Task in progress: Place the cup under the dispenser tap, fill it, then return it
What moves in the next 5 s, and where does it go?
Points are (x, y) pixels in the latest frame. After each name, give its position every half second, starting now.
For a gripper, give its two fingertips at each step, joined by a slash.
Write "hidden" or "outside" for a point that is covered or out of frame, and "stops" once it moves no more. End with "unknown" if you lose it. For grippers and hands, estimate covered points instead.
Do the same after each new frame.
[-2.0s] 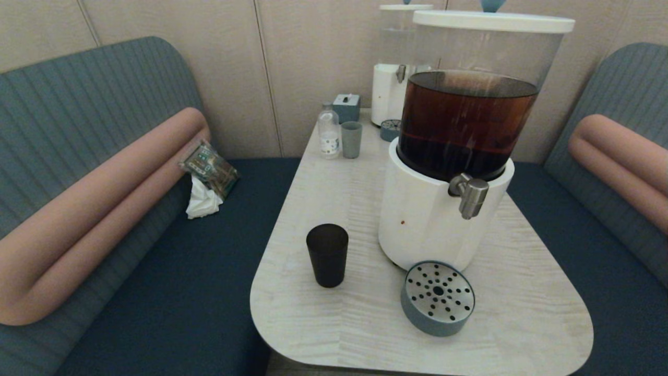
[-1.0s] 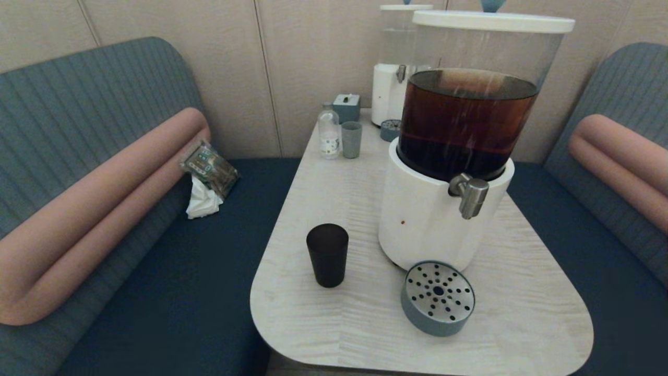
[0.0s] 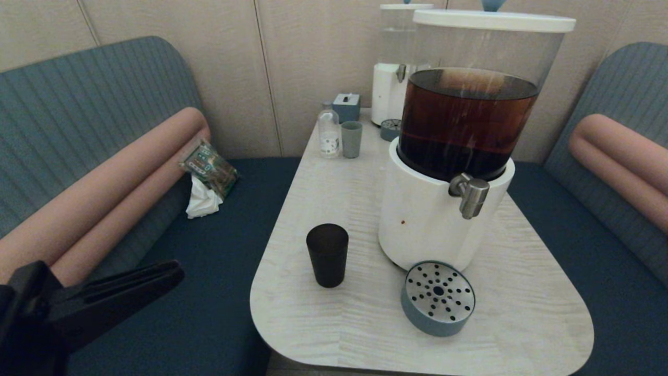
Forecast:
robot's left gripper: (173, 261)/(173, 262) (213, 261)/(224, 277) (212, 250)/(239, 286) (231, 209)/(255, 242) (241, 205)/(259, 235) (248, 221)/(265, 250) (264, 224)/(280, 252) (285, 231)/(300, 261) (301, 235)/(316, 266) (312, 235)/(328, 266) (312, 230)/(330, 259)

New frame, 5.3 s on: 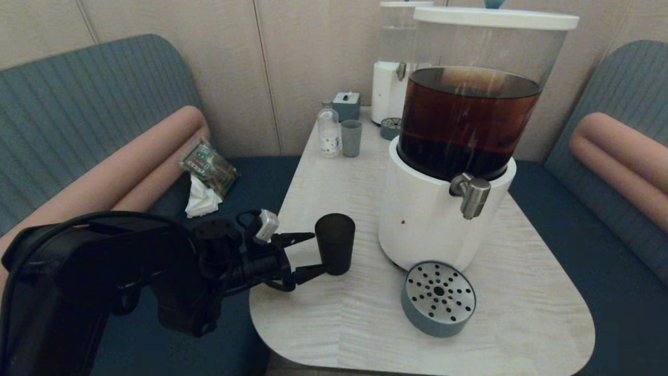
black plastic cup: (335, 243) (335, 243) (335, 243) (335, 242) (335, 239) (335, 239) (335, 239) (335, 239) (334, 238) (329, 231) (316, 219)
robot's left gripper: (312, 233)/(330, 262) (315, 234)/(332, 264) (319, 224)/(335, 256) (321, 222)/(336, 254) (324, 221)/(340, 253) (328, 222)/(343, 254) (330, 222)/(345, 254) (331, 222)/(346, 253) (334, 225)/(348, 251) (336, 228)/(345, 246) (321, 214)/(331, 232)

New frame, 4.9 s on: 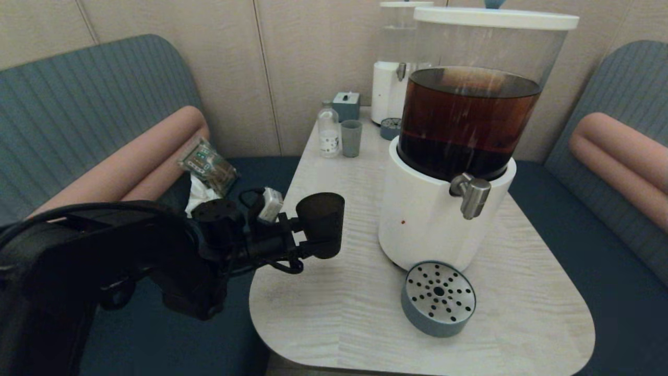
black plastic cup: (322, 223) (286, 199) (280, 202) (333, 217) (377, 234) (401, 254) (420, 250) (431, 253) (432, 258) stops
robot's left gripper: (325, 217)/(335, 235) (290, 190)/(302, 210) (283, 194)/(296, 221) (349, 207)/(366, 238) (381, 224)/(399, 254) (402, 244)/(420, 274) (421, 238)/(440, 266) (429, 244)/(446, 271) (430, 244)/(448, 269) (430, 249)/(448, 274) (433, 249)/(450, 274)

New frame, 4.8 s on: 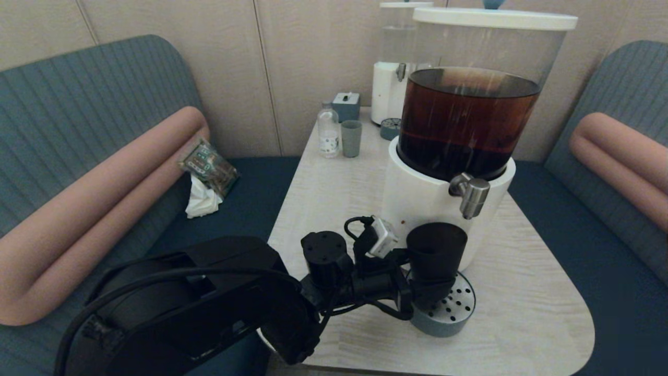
black plastic cup: (435, 261) (439, 260) (444, 263) (443, 265) (441, 267) (441, 270) (444, 270) (446, 271) stops
robot's left gripper: (432, 249)/(449, 274) (435, 249)/(453, 273) (439, 251)/(456, 275) (438, 255)/(454, 280) (436, 257)/(453, 281) (435, 258)/(452, 283) (435, 252)/(460, 289) (435, 246)/(465, 290) (430, 250)/(461, 298) (423, 259)/(454, 309) (414, 246)/(449, 296)

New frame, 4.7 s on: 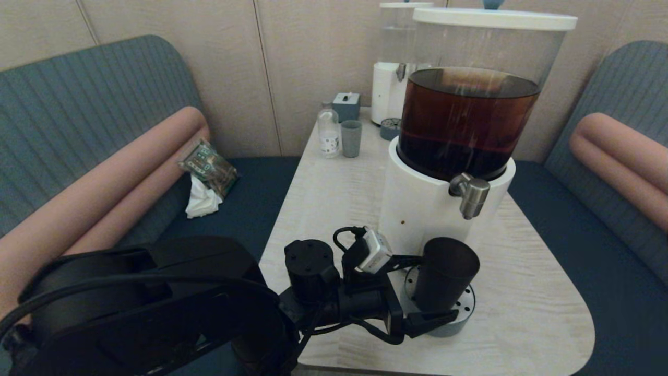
robot's left gripper: (421, 256)/(453, 307) (411, 242)/(447, 293) (396, 234)/(434, 289) (392, 239)/(418, 280) (403, 275)/(404, 276) (414, 264)/(415, 265) (420, 264)/(421, 265) (418, 272)/(418, 273) (418, 293)/(419, 294) (427, 298)/(428, 299) (436, 294)/(437, 295)

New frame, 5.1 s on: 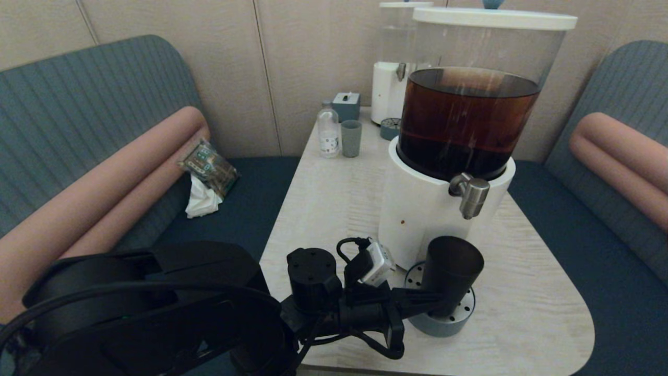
robot's left gripper: (437, 293)/(438, 294) (438, 290)/(439, 292) (439, 289)/(440, 290) (437, 295)/(438, 296) (434, 259)/(435, 260) (359, 170)/(360, 171) (342, 191)/(342, 192) (250, 145)/(251, 145) (73, 138)/(75, 138) outside outside

